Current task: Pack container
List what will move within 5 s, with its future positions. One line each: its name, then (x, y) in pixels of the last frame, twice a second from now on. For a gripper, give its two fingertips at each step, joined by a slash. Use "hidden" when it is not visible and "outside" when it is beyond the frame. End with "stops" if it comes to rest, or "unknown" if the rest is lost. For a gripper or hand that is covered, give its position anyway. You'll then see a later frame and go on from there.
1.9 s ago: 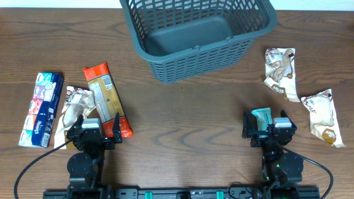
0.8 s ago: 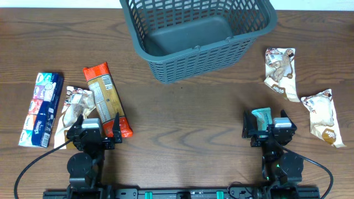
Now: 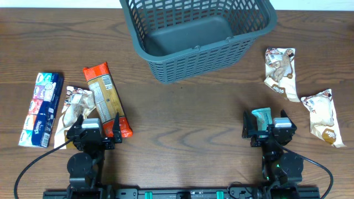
left gripper: (81, 115)/(117, 113) (81, 115)/(117, 113) (81, 112)/(118, 112) (84, 101)/(121, 106) (90, 67)/(124, 78) (121, 56)/(147, 74) (142, 64)/(157, 79) (154, 60)/(165, 74) (156, 57)/(168, 69) (154, 55)/(164, 65) (153, 53)/(162, 63)
right gripper: (246, 112)/(283, 111) (246, 112)/(283, 111) (246, 110)/(283, 109) (248, 105)/(283, 104) (243, 66)/(275, 61) (255, 14)/(274, 7) (252, 11)/(262, 2) (252, 19)/(257, 7) (243, 28)/(249, 14) (228, 35)/(232, 18) (221, 40)/(224, 21)

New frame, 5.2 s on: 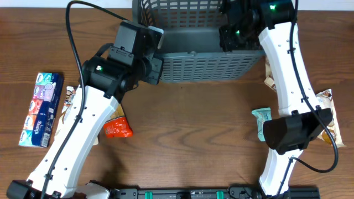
grey plastic basket: (205, 34) (206, 34) (206, 34) (206, 34) (205, 34) (203, 34) (200, 34) (196, 34) (190, 35) (187, 35) (185, 35)
left gripper: (153, 53)/(162, 62) (149, 52)/(159, 62) (135, 54)/(148, 67) (117, 64)/(136, 78) (116, 65)/(136, 79) (116, 65)/(136, 79) (116, 65)/(136, 79) (116, 65)/(136, 79) (116, 65)/(136, 79) (95, 66)/(113, 80) (68, 68)/(84, 81)
right gripper: (221, 41)/(223, 22) (220, 38)/(222, 19) (248, 19)/(254, 7) (302, 4)/(309, 0) (296, 8)/(300, 0) (285, 12)/(288, 2) (273, 16)/(275, 3) (267, 18)/(268, 4) (263, 19)/(265, 4) (275, 28)/(278, 10) (291, 40)/(296, 17)

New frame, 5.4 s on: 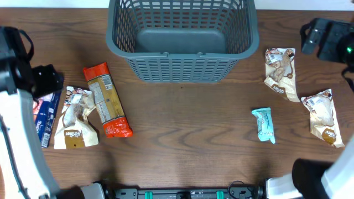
blue Kleenex tissue multipack: (41, 109) (41, 109) (41, 109) (42, 109) (42, 109) (42, 109) (52, 107) (76, 63) (98, 19) hidden (179, 29)
left gripper: (47, 69)/(61, 82) (30, 80)/(48, 88) (32, 95)/(60, 99) (30, 102)/(58, 105) (29, 105)/(55, 109) (32, 106)/(53, 110) (40, 104)/(60, 106) (69, 57)/(90, 62) (109, 9)/(128, 17) (160, 3)/(165, 15) (170, 15)/(174, 35)
right gripper: (303, 49)/(310, 23) (289, 40)/(294, 15) (289, 38)/(295, 12) (290, 39)/(295, 13) (290, 39)/(295, 13) (290, 39)/(295, 13) (290, 39)/(295, 14) (290, 40)/(295, 15) stops

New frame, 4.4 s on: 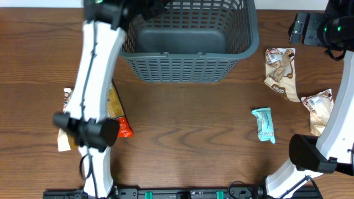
blue Kleenex tissue multipack: hidden (177, 25) (186, 42) (188, 45) stops
beige and brown snack pouch: (79, 119) (79, 119) (79, 119) (79, 119) (79, 119) (79, 119) (79, 119) (79, 119) (78, 118) (79, 100) (124, 60)
left gripper: (158, 0)/(163, 10) (170, 17)/(175, 36) (167, 10)/(170, 31) (77, 33)/(79, 58) (69, 84)/(76, 104) (69, 102)/(86, 109) (67, 106)/(92, 107) (72, 108)/(87, 108) (74, 108)/(85, 108) (75, 89)/(84, 89) (120, 51)/(126, 55)

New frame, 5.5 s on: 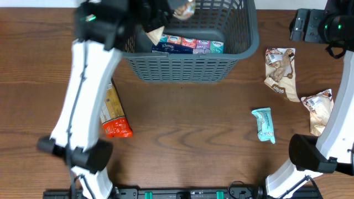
beige and brown snack pouch: (170, 20) (174, 40) (177, 51) stops
spaghetti packet with red ends: (108, 100) (108, 100) (108, 100) (108, 100) (108, 100) (108, 100) (108, 100) (108, 100) (107, 98) (101, 102) (84, 68)
left gripper: (165, 13)/(169, 21) (170, 31)/(173, 38) (173, 34)/(177, 48) (126, 19)/(128, 39) (61, 41)/(70, 62) (72, 59)/(86, 71) (83, 77)/(102, 80) (94, 95)/(118, 88) (100, 92)/(110, 90) (93, 93)/(105, 92) (73, 64)/(89, 62)

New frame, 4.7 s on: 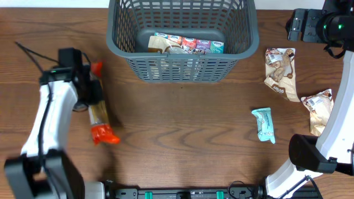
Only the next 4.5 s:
spaghetti packet with red ends: (98, 103) (74, 44) (149, 11) (189, 21) (187, 38) (185, 44) stops
left gripper: (91, 94)/(103, 92) (62, 44)/(80, 43) (140, 14)/(150, 21) (183, 18)/(185, 34) (170, 24)/(171, 43) (149, 15)/(149, 39) (86, 47)/(85, 71) (78, 64)/(81, 85) (80, 67)/(84, 88) (82, 70)/(86, 91)
right gripper: (288, 38)/(292, 13) (288, 38)/(292, 13) (288, 39)/(292, 13) (288, 41)/(291, 15) (288, 40)/(292, 15) (288, 39)/(292, 13) (290, 68)/(293, 42) (289, 121)/(289, 94) (269, 121)/(270, 98) (250, 122)/(251, 103)

